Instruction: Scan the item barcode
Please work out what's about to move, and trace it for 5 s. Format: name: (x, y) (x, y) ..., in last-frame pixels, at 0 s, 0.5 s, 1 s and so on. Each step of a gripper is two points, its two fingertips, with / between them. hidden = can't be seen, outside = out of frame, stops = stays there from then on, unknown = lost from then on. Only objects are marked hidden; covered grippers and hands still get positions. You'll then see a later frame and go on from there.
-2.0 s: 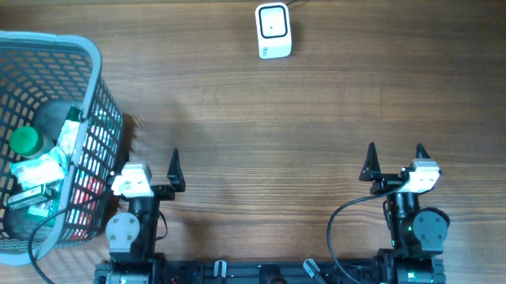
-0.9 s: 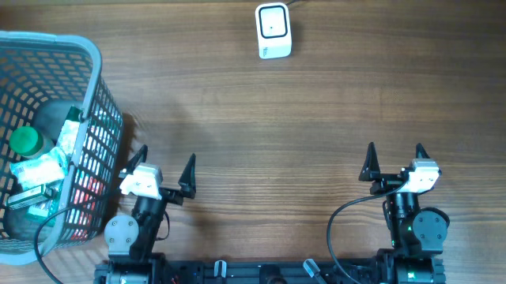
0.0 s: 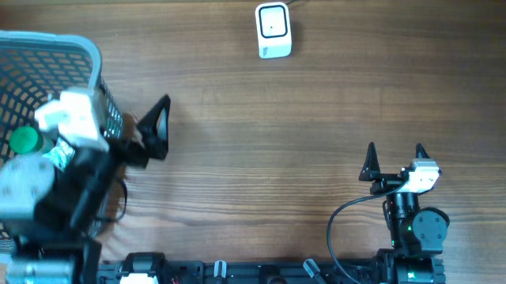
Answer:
teal wipes packet: (40, 170) hidden hidden (43, 170) (43, 170) (43, 170) (38, 161) hidden (109, 73) (181, 112) (239, 144)
jar with green lid: (31, 143) hidden hidden hidden hidden hidden hidden (40, 123) hidden hidden (40, 123)
robot's left gripper: (106, 84)/(163, 95) (47, 88)/(97, 64) (6, 161)/(15, 116) (42, 166)/(72, 139) (46, 169)/(72, 147) (51, 169)/(63, 160) (48, 145)/(48, 145) outside (126, 79)/(127, 79) (239, 125)/(240, 125) (243, 139)/(265, 141)

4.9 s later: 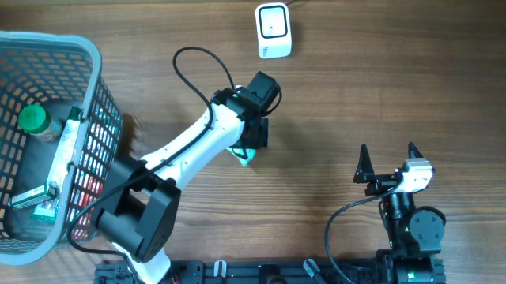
robot's left gripper: (244, 139)/(255, 140) (223, 105)/(266, 109) (1, 128)/(26, 75) (9, 192)/(9, 147) (26, 211)/(30, 170) (34, 217)/(38, 186) (31, 206)/(33, 190) (34, 204)/(35, 192) (36, 201)/(37, 197) (4, 171)/(4, 166) (39, 98)/(41, 92)

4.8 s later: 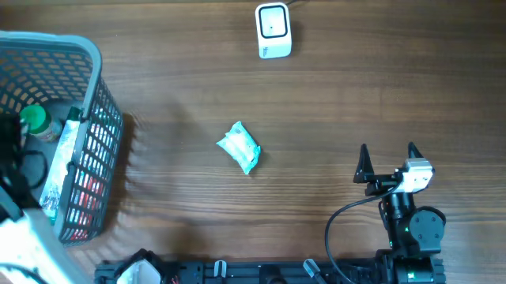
small green and white box: hidden (160, 104) (223, 127) (302, 155) stops
small red and white packet: (88, 190) hidden hidden (88, 190) (88, 190) (88, 190) (88, 190) (88, 190) (88, 190) (88, 190) (82, 177)
red stick sachet: (83, 211) hidden hidden (83, 211) (83, 211) (83, 211) (83, 211) (83, 211) (83, 210) (82, 208) (80, 194)
robot's left gripper: outside (141, 101)/(144, 98) (264, 114)/(270, 113) (295, 150)/(306, 151) (255, 94)/(301, 99) (9, 127)/(34, 75) (23, 178)/(13, 132) (44, 186)/(36, 144) (82, 207)/(76, 173) (94, 206)/(90, 186) (89, 184)/(89, 184)

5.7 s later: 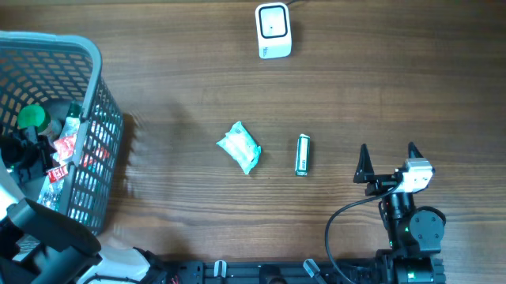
small red and white packet: (67, 146) hidden hidden hidden (67, 146) (67, 146) (66, 149) (65, 143) (55, 106) (60, 81) (197, 119)
robot's left gripper: (58, 162)/(57, 154) (67, 165)/(68, 145) (80, 174)/(83, 145) (78, 174)/(93, 138) (70, 169)/(88, 134) (47, 142)/(78, 116) (63, 157)/(94, 134) (70, 152)/(89, 139) (42, 132)/(60, 120) (45, 92)/(65, 79) (197, 125)/(214, 128)

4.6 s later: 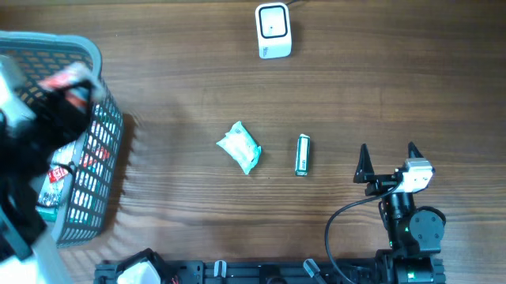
small red and white packet: (73, 85) (228, 128) (284, 159) (281, 164) stops
robot's left gripper: (77, 97)/(97, 88) (219, 129)/(236, 133) (275, 154)/(292, 161) (250, 125)/(288, 141) (130, 73)/(193, 74) (21, 101)/(71, 60) (18, 113)/(52, 69) outside/(10, 91) (16, 138)/(26, 97) (31, 138)/(40, 101) (39, 133)/(44, 116)

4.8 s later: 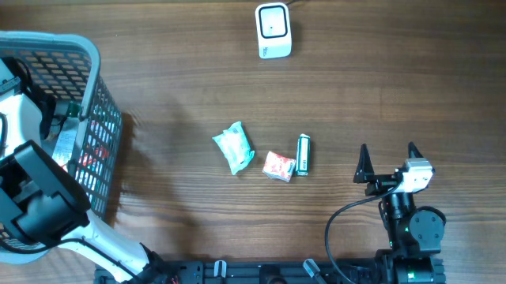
jar with green lid: (40, 123) hidden (99, 79) hidden hidden hidden (325, 131) stops
red stick sachet: (78, 164) (78, 164) (78, 164) (78, 164) (78, 164) (78, 164) (78, 164) (78, 164) (78, 166) (77, 168) (51, 132)
robot's left gripper: (38, 130)/(43, 114) (9, 118)/(16, 97) (104, 87)/(120, 71) (293, 101)/(313, 100) (328, 131)/(347, 139) (315, 109)/(337, 136) (279, 102)/(311, 138) (54, 103)/(88, 61) (53, 148)/(52, 103) (77, 171)/(76, 133) (85, 167)/(85, 167)

